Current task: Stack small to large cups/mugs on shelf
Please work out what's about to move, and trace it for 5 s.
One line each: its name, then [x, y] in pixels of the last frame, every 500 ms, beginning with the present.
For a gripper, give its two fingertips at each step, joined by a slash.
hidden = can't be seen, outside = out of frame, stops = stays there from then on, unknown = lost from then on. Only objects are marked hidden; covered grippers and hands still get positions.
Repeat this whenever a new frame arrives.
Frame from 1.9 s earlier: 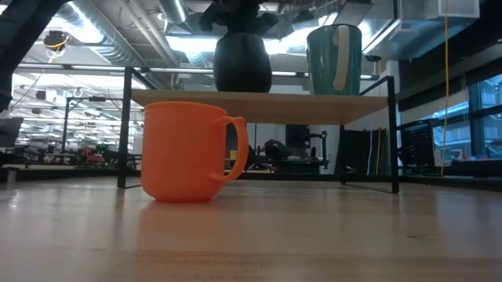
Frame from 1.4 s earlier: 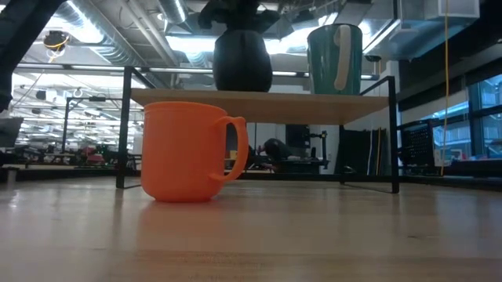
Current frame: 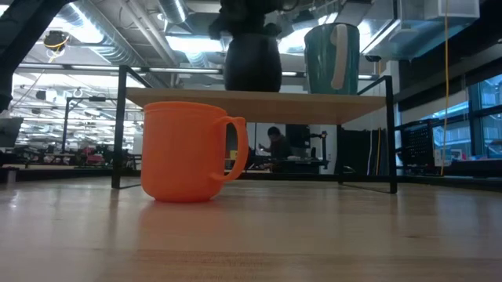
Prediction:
robot's left gripper: [268, 70]/[263, 71] [270, 68]/[265, 68] [263, 46]/[258, 47] [245, 53]/[242, 53] [249, 59]/[249, 59] [251, 53]/[251, 53] [246, 72]/[246, 72] [252, 66]/[252, 66] [254, 64]/[254, 64] [250, 69]/[250, 68] [244, 85]/[244, 85]
robot's right gripper: outside outside outside outside outside outside outside [256, 6]/[256, 6] [249, 2]/[249, 2] [249, 2]/[249, 2] [250, 6]/[251, 6]

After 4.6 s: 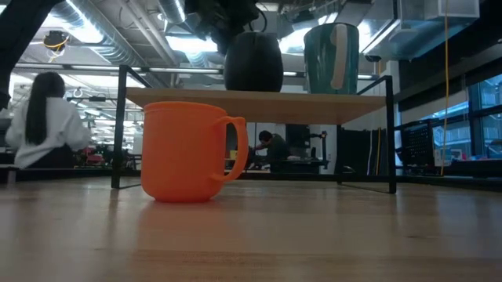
robot's left gripper: [251, 66]/[251, 66] [245, 85]/[245, 85] [252, 77]/[252, 77] [252, 86]/[251, 85] [221, 71]/[220, 71] [158, 37]/[158, 36] [82, 31]/[79, 24] [54, 11]/outside [86, 52]/[68, 50] [114, 57]/[91, 53] [156, 91]/[129, 93]
robot's right gripper: [249, 2]/[249, 3] [250, 6]/[251, 6] [253, 8]/[253, 8] [254, 8]/[255, 9] outside outside outside outside outside outside outside

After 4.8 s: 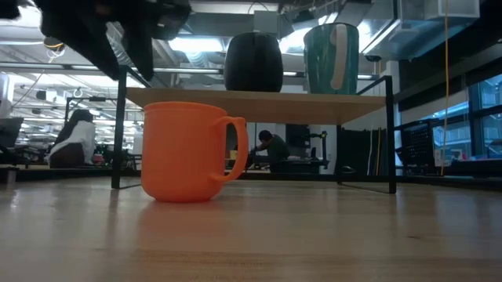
orange plastic mug: [188, 151] [188, 151] [189, 151] [186, 151] [187, 147] [182, 110] [170, 62] [175, 46] [179, 40] [158, 27] [82, 20]
robot's left gripper: [147, 79]/[119, 79] [163, 111]/[138, 115] [162, 112]/[143, 114] [163, 114]/[148, 116] [157, 129]/[145, 131] [137, 121]/[136, 121] [131, 9]/[131, 9] [136, 14]/[136, 14] [153, 27]/[153, 27] [136, 13]/[136, 13] outside

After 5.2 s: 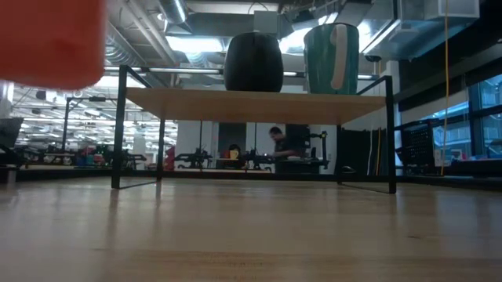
orange plastic mug: [41, 22] [6, 97] [8, 108] [9, 129] [20, 138] [48, 137] [37, 141] [105, 140] [125, 143] [144, 148] [146, 149]
robot's left gripper: outside outside outside outside outside outside [5, 51]/outside [10, 112]/outside [37, 95]/[20, 94] [38, 96]/[22, 95] [39, 116]/[22, 115]
robot's right gripper: outside outside outside outside outside outside outside/[152, 27] [104, 45]/[113, 53] [115, 55]/[117, 57] [138, 74]/[141, 76] [160, 82]/[160, 82]

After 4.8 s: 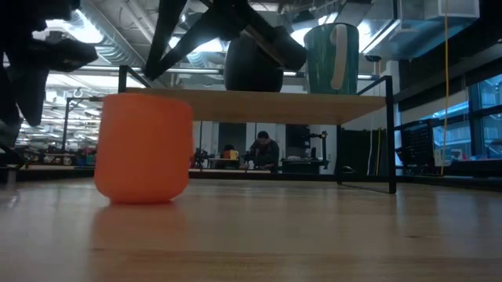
orange plastic mug: [144, 148] [149, 150] [146, 150] [146, 150] [146, 150] [145, 150] [145, 150] [142, 149] [137, 149] [134, 149] [131, 149]
robot's left gripper: [31, 124]/[15, 125] [59, 111]/[45, 109] [64, 112]/[51, 110] [73, 104]/[61, 102] [79, 118]/[68, 116] [81, 120]/[70, 119] [78, 121]/[66, 119] [87, 123]/[76, 122] [92, 124]/[82, 123] stops
robot's right gripper: [142, 74]/[145, 76] [185, 98]/[186, 98] [191, 102]/[192, 102] [187, 103]/[188, 103] [170, 94]/[171, 95] [187, 101]/[187, 101] [180, 143]/[180, 143] [150, 127]/[150, 127] [137, 118]/[137, 119] [125, 109]/[126, 110] [109, 96]/[114, 100]

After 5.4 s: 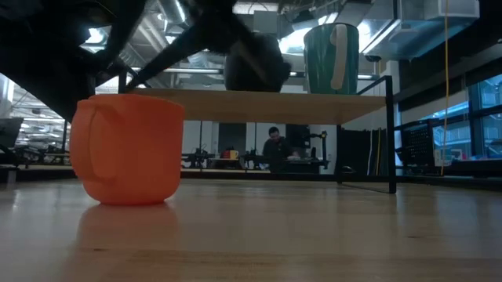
orange plastic mug: [129, 149] [129, 149] [129, 149] [129, 149] [129, 149] [129, 149] [130, 149] [132, 149] [132, 149] [136, 150] [150, 144]
robot's left gripper: [89, 125]/[79, 124] [84, 126]/[74, 124] [84, 126]/[73, 125] [81, 94]/[67, 93] [84, 56]/[65, 59] [98, 94]/[80, 96] [100, 128]/[84, 131] [106, 130]/[91, 132] [107, 130]/[92, 132] [110, 131]/[94, 134] [111, 137]/[109, 138]
robot's right gripper: [100, 72]/[121, 89] [178, 92]/[195, 101] [174, 100]/[190, 108] [171, 99]/[186, 107] outside outside outside outside outside outside outside

